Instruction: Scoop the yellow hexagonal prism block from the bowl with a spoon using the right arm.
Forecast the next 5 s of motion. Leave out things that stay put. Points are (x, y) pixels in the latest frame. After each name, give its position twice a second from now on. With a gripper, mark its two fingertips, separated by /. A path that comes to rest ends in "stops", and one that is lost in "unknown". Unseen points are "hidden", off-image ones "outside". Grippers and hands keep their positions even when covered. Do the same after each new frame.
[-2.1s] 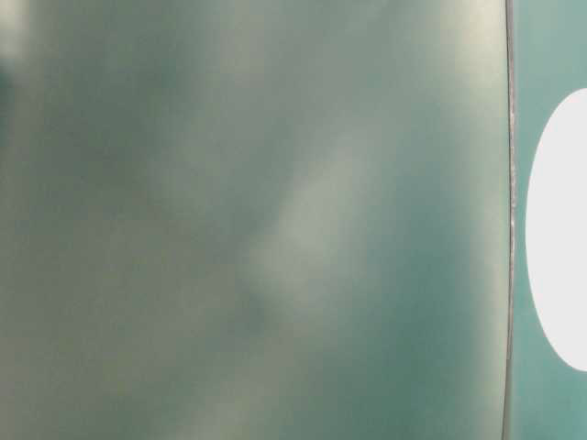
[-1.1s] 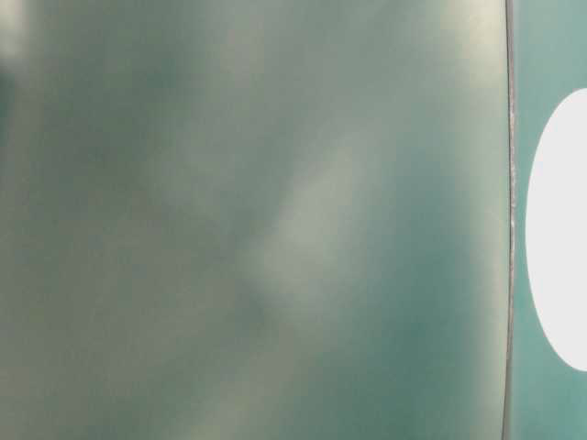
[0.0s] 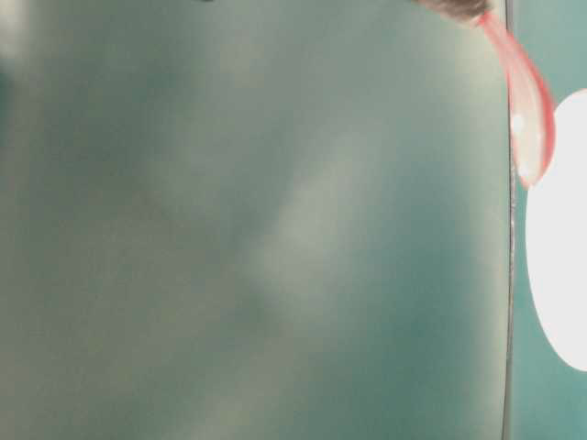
red plastic spoon: (510, 53) (506, 89) (539, 106) (558, 112) (571, 119) (578, 143) (577, 171) (574, 199) (572, 208) (543, 202) (465, 206)
yellow hexagonal prism block: hidden hidden hidden hidden hidden hidden hidden hidden hidden (565, 292) (469, 280)
black robot gripper: (482, 16)/(478, 18) (477, 62)/(474, 66) (513, 90)/(509, 94) (537, 102)/(532, 104) (552, 111)/(548, 112) (562, 135)/(557, 134) (558, 162)/(553, 159) (550, 187)/(547, 184) (548, 191)/(544, 188) (521, 180)/(519, 178) (448, 174)/(447, 176)

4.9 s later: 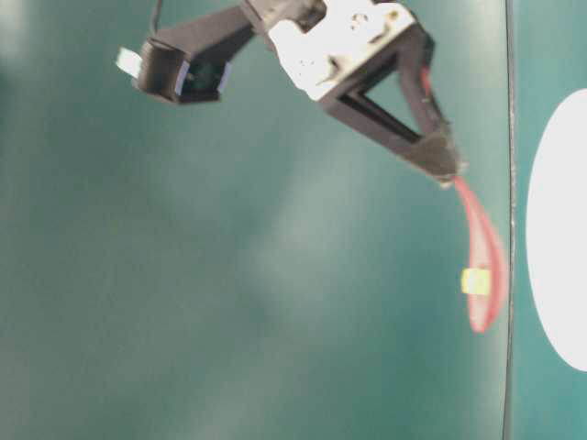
red plastic spoon: (471, 207) (433, 199) (394, 191) (370, 178) stops
yellow hexagonal prism block: (477, 281) (434, 273) (391, 264) (370, 245) (370, 242) (377, 239) (377, 238) (374, 239) stops
black robot gripper: (455, 176)/(453, 178) (417, 167)/(416, 169) (378, 158)/(378, 161) (353, 142)/(353, 145) (355, 144)/(355, 146) (361, 141)/(359, 144) (362, 140)/(360, 144) (358, 141)/(357, 144) stops

